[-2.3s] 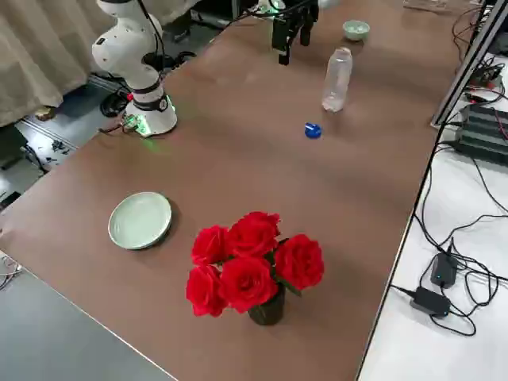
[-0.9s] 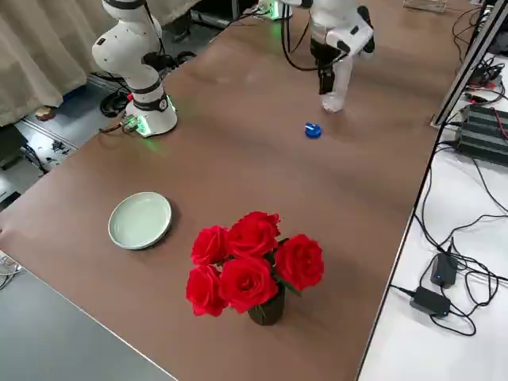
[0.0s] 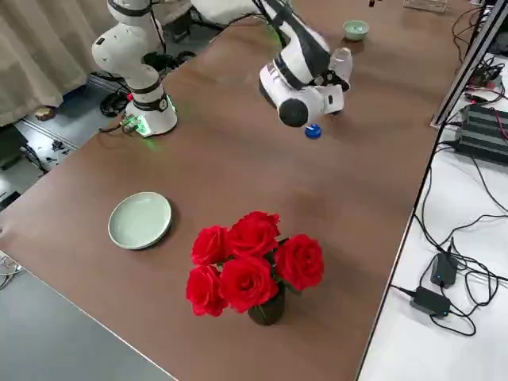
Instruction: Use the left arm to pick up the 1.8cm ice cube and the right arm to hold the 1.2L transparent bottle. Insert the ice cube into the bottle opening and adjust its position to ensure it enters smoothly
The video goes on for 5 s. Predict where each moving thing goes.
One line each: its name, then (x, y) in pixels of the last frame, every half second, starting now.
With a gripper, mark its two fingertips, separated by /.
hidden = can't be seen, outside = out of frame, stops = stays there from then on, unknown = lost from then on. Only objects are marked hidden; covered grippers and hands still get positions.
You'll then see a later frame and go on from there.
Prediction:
left gripper: (348, 86)/(320, 75) (345, 94)/(322, 84) (344, 100)/(321, 89) (343, 101)/(321, 89) (344, 98)/(322, 87) (344, 98)/(323, 87) stops
right gripper: (371, 6)/(380, 0) (360, 20)/(368, 14) (354, 27)/(361, 21) (352, 29)/(359, 24) (350, 32)/(357, 28) (351, 32)/(357, 28) (351, 32)/(356, 29) (352, 32)/(356, 29) (354, 32)/(357, 29) stops

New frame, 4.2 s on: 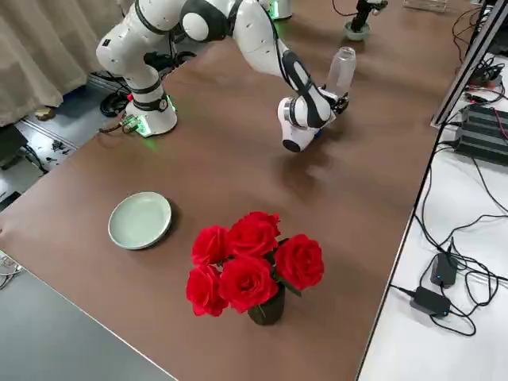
small clear ice cube: hidden hidden (358, 30) (359, 29) (360, 28) (360, 27) (361, 27) (362, 25) (367, 19) (372, 12) (374, 7)
right gripper: (355, 32)/(358, 29) (356, 30)/(359, 28) (357, 29)/(359, 26) (358, 28)/(360, 25) (359, 26)/(362, 24) (360, 25)/(363, 23) (361, 25)/(363, 23) (362, 23)/(364, 21) (367, 17)/(369, 15) (372, 11)/(374, 9) (374, 6)/(376, 4)

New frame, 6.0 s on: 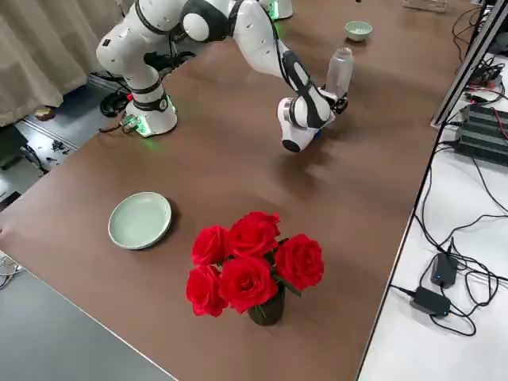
small clear ice cube: (358, 3) (352, 18) (346, 33) (347, 42) (347, 45) (345, 46) (344, 47) (344, 48) (344, 49) (344, 52) hidden
right gripper: (357, 2)/(360, 1) (352, 17)/(354, 15) (346, 32)/(349, 30) (347, 40)/(349, 38) (347, 44)/(349, 41) (345, 45)/(348, 42) stops

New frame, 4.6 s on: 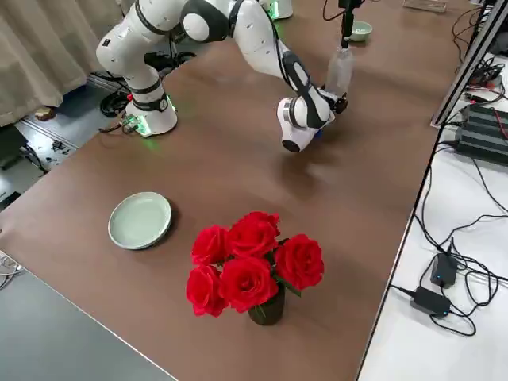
small clear ice cube: (344, 52) hidden hidden hidden (334, 103) hidden hidden hidden (334, 103) stops
left gripper: (346, 97)/(325, 87) (346, 97)/(323, 87) (345, 103)/(322, 91) (343, 111)/(319, 100) (342, 115)/(317, 104) (341, 105)/(315, 92) (320, 108)/(308, 90) (299, 111)/(301, 88) (283, 106)/(297, 80) (277, 88)/(296, 65) (276, 84)/(296, 62)

